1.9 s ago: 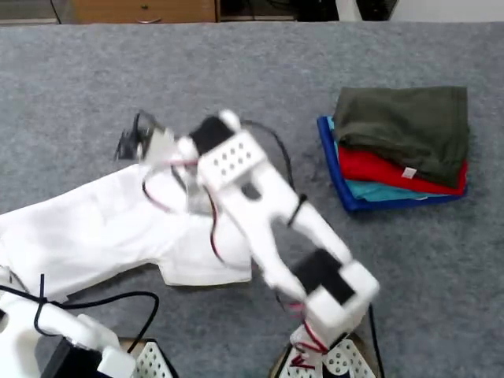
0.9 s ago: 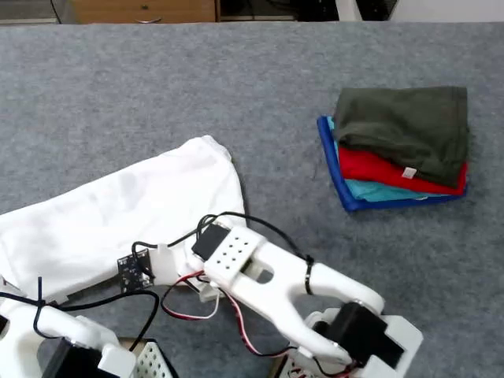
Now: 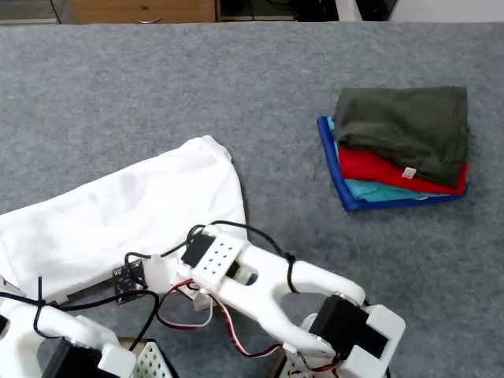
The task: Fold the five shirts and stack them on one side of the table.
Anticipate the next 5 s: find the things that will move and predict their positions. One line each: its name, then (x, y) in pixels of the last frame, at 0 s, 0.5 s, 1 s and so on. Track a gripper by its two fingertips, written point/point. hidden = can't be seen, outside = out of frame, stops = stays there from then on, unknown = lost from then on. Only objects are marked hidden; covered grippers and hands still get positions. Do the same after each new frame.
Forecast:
right gripper: (202, 302)/(213, 283) (202, 302)/(213, 282) (203, 301)/(214, 277) (206, 303)/(217, 280) (204, 301)/(215, 278) (196, 293)/(207, 271) (193, 287)/(200, 273) (191, 280)/(196, 273) (187, 259)/(193, 252) (176, 232)/(181, 225) (173, 217)/(179, 210)

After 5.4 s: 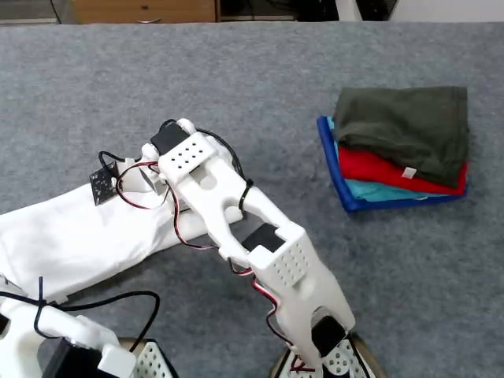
left gripper: (14, 306)/(26, 299) (14, 306)/(26, 299) (14, 306)/(26, 299) (14, 306)/(26, 299) (14, 306)/(26, 299) (14, 306)/(26, 299) (14, 306)/(26, 299) (9, 305)/(21, 298) (4, 295)/(14, 286) (2, 283)/(11, 268) (3, 283)/(14, 265)
right gripper: (173, 207)/(180, 201) (176, 192)/(185, 183) (164, 212)/(172, 203) (157, 226)/(165, 218) (156, 226)/(164, 219) (150, 231)/(158, 223) (144, 233)/(152, 225) (157, 208)/(165, 199) (176, 196)/(185, 187) (183, 199)/(191, 190) (180, 200)/(189, 192)

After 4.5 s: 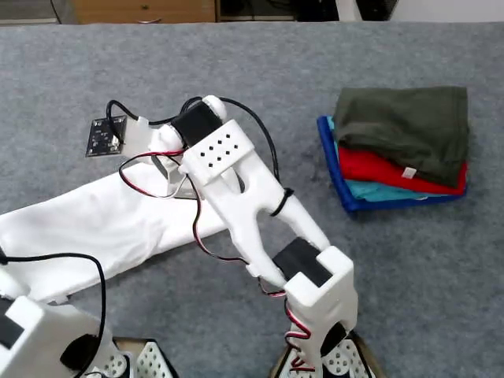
left gripper: (2, 283)/(11, 268) (3, 283)/(14, 265) (4, 283)/(17, 262) (3, 289)/(13, 271) (4, 291)/(15, 271) (5, 290)/(20, 268) (6, 288)/(20, 266) (6, 282)/(16, 266) (6, 278)/(14, 268) (4, 277)/(10, 271) (3, 273)/(8, 266)

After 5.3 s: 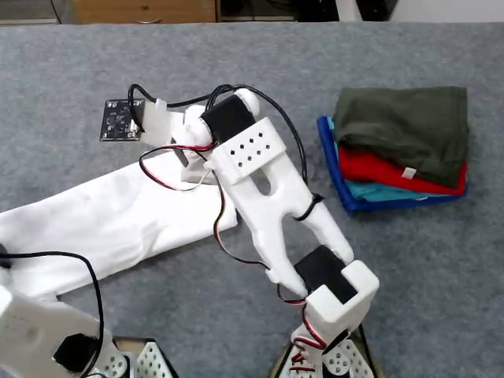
white shirt: (111, 218) (106, 218) (111, 216) (129, 210) (148, 203) (162, 199) stops
left gripper: (2, 269)/(7, 263) outside (8, 252)/(14, 246) (74, 231)/(80, 226) (140, 209)/(146, 206) (195, 191)/(201, 189) (204, 184)/(211, 182) (210, 178)/(220, 176) (201, 172)/(218, 168) (148, 154)/(165, 146) (55, 189)/(72, 177)
right gripper: (198, 185)/(207, 176) (198, 185)/(207, 176) (213, 165)/(221, 157) (249, 147)/(258, 139) (286, 129)/(294, 122) (315, 115)/(324, 108) (315, 115)/(324, 108) (315, 115)/(324, 108) (314, 115)/(323, 108) (289, 129)/(298, 122) (186, 182)/(195, 175)

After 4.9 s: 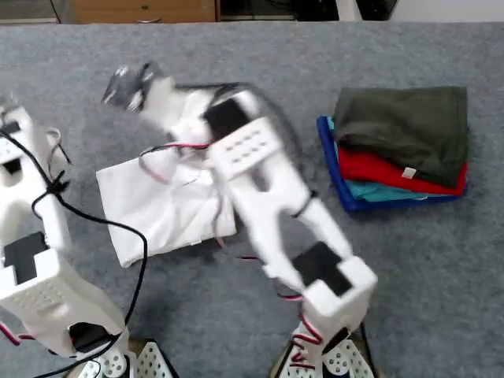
left gripper: (54, 182)/(71, 169) (58, 211)/(74, 199) (58, 209)/(74, 198) (58, 209)/(74, 198) (58, 209)/(74, 198) (58, 209)/(74, 198) (74, 193)/(90, 183) (87, 180)/(102, 171) (91, 177)/(105, 168) (94, 173)/(109, 165) (73, 185)/(92, 179)
right gripper: (197, 178)/(206, 170) (156, 195)/(165, 188) (171, 195)/(180, 188) (206, 209)/(215, 203) (227, 228)/(236, 221) (223, 224)/(232, 218) (213, 186)/(222, 179) (214, 152)/(223, 145) (223, 137)/(233, 130) (233, 123)/(243, 115) (269, 200)/(276, 188)

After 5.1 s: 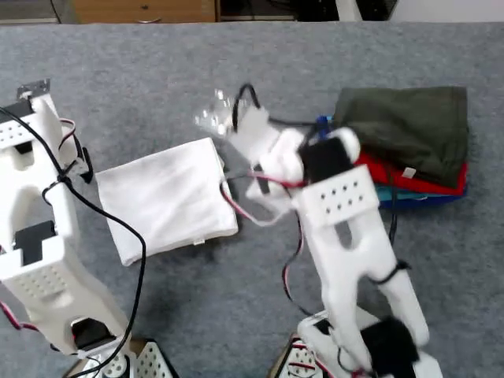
white shirt: (166, 202) (166, 202) (166, 202) (166, 202) (166, 202) (167, 200) (172, 192) (202, 153) (290, 108) (350, 106) (392, 112)
left gripper: (69, 187)/(89, 182) (80, 191)/(100, 184) (89, 194)/(110, 186) (92, 195)/(112, 187) (94, 196)/(113, 188) (105, 191)/(113, 187) (106, 190)/(113, 186) (130, 153)/(138, 148) (217, 106)/(225, 103) (276, 104)/(284, 101) (318, 112)/(326, 108)
right gripper: (276, 215)/(283, 202) (251, 224)/(253, 206) (228, 232)/(225, 211) (210, 238)/(205, 217) (191, 243)/(186, 223) (190, 236)/(187, 226) (202, 223)/(198, 214) (243, 177)/(239, 169) (329, 139)/(327, 130) (382, 136)/(380, 127) (417, 140)/(417, 132)

